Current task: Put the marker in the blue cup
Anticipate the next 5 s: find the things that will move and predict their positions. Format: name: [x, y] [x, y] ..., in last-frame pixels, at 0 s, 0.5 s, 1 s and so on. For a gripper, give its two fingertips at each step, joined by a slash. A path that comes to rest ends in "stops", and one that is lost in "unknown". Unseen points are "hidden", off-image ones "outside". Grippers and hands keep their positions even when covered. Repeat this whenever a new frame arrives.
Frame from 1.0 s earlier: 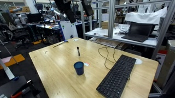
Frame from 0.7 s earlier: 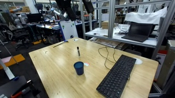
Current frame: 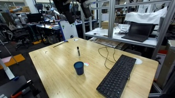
gripper: [88, 17]/[73, 23] [85, 28]/[70, 31] [79, 29]/[65, 32] [79, 32]/[66, 34] [79, 33]/[66, 35] [80, 40]/[69, 42] [84, 44]/[75, 45] [84, 46]/[75, 46] [83, 48]/[75, 48] [82, 50]/[75, 50] [79, 51]/[77, 51]

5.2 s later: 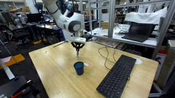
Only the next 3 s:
black and white marker: [78, 52] [81, 45] [81, 46] [80, 50] [78, 55] [77, 60] [78, 66]
gripper: [79, 51]/[77, 50] [83, 44]/[81, 44] [83, 44]/[81, 44] [78, 50]/[76, 50] [77, 57]/[74, 56] [78, 57]/[76, 57] [81, 59]/[74, 57]

